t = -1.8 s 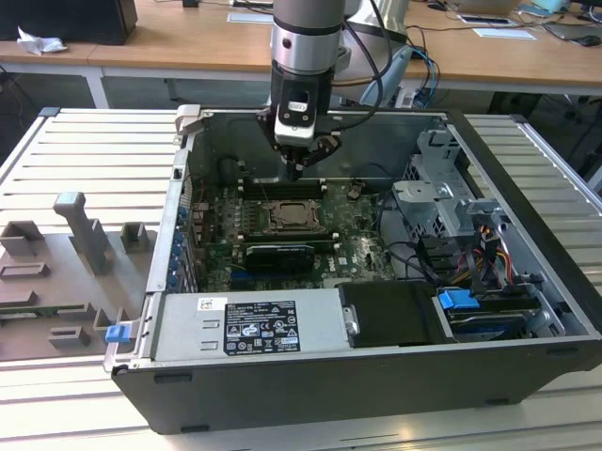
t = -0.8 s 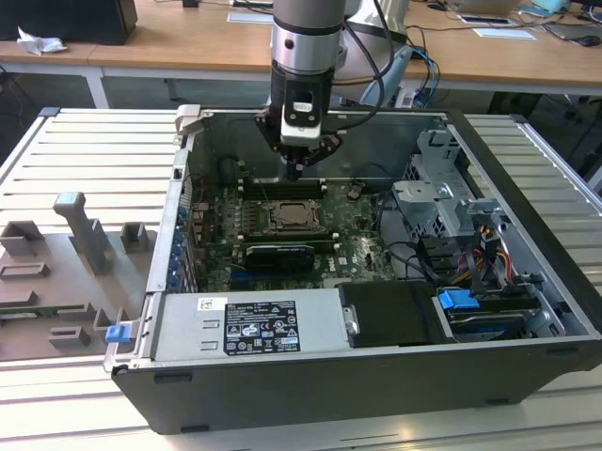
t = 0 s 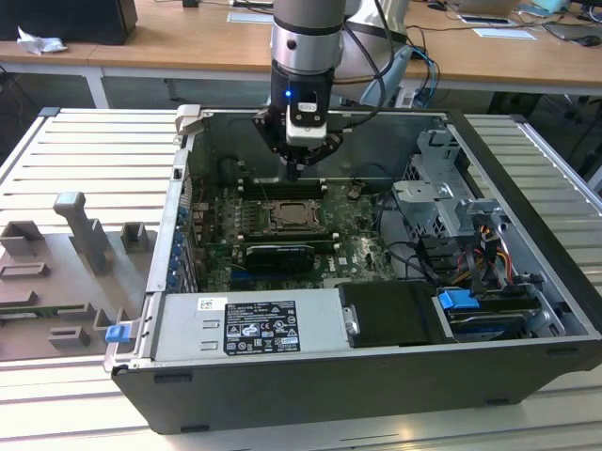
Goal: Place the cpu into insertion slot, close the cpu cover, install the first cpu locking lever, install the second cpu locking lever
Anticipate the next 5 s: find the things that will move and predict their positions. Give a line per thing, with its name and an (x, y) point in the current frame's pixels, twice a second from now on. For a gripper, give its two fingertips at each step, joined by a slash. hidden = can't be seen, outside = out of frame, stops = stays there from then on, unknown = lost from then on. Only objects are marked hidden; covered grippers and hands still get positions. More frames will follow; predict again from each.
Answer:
gripper: (293, 182)/(293, 182) (293, 183)/(292, 183) (292, 183)/(292, 183) (292, 183)/(292, 183) (290, 183)/(289, 183) (283, 183)/(283, 183) (278, 185)/(277, 185) (270, 187)/(269, 187) (269, 188)/(269, 188) (268, 189)/(267, 189) (258, 190)/(258, 190)

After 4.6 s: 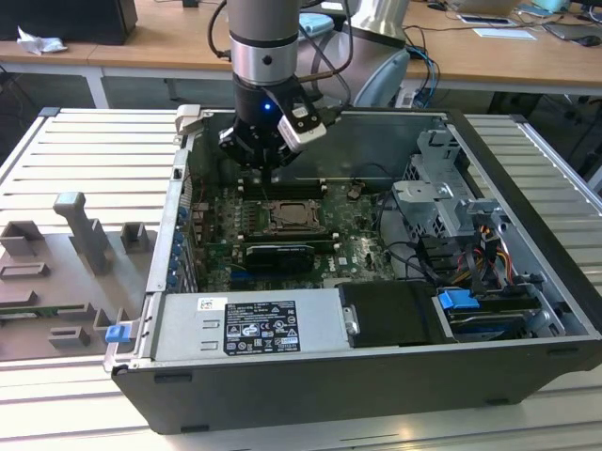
metal CPU locking lever: (264, 191) (264, 191) (264, 191) (264, 191) (264, 191) (264, 191) (264, 191) (265, 190) (267, 190) (269, 189) (277, 190)
gripper: (266, 189)/(266, 189) (257, 190)/(257, 190) (252, 191)/(252, 191) (250, 187)/(250, 187) (250, 184)/(249, 184) (251, 183)/(251, 183) (253, 183)/(253, 183) (256, 183)/(255, 183) (259, 183)/(259, 183) (264, 183)/(264, 183) (272, 183)/(271, 183)

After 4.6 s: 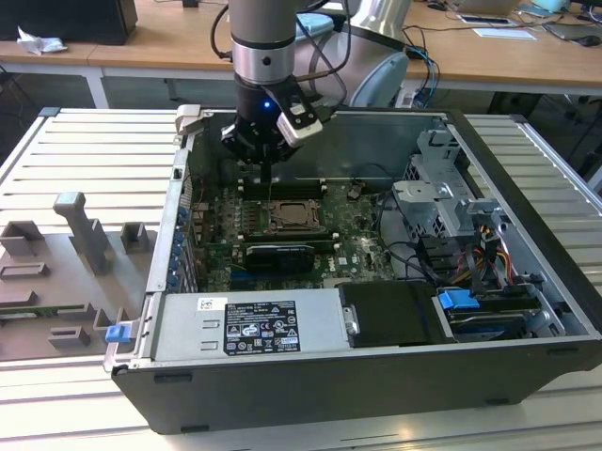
metal CPU locking lever: (270, 189) (279, 191) (288, 193) stops
gripper: (266, 183)/(266, 183) (273, 183)/(272, 183) (278, 183)/(278, 183) (281, 179)/(280, 179) (281, 180)/(281, 180) (286, 186)/(286, 186) (287, 189)/(286, 189) (289, 190)/(289, 190) (293, 190)/(292, 190) (297, 191)/(297, 191) (298, 192)/(297, 192)

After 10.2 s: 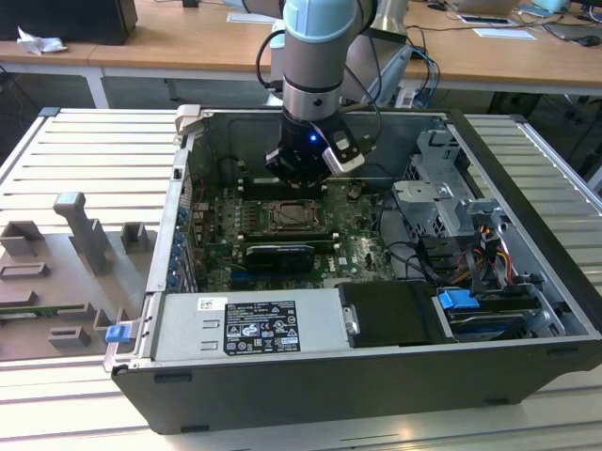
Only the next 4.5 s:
gripper: (302, 199)/(302, 199) (303, 199)/(302, 199) (303, 200)/(302, 200) (303, 201)/(302, 201) (303, 199)/(303, 199) (303, 192)/(303, 192) (304, 190)/(304, 190) (304, 192)/(304, 192) (305, 186)/(305, 186) (305, 187)/(305, 187)

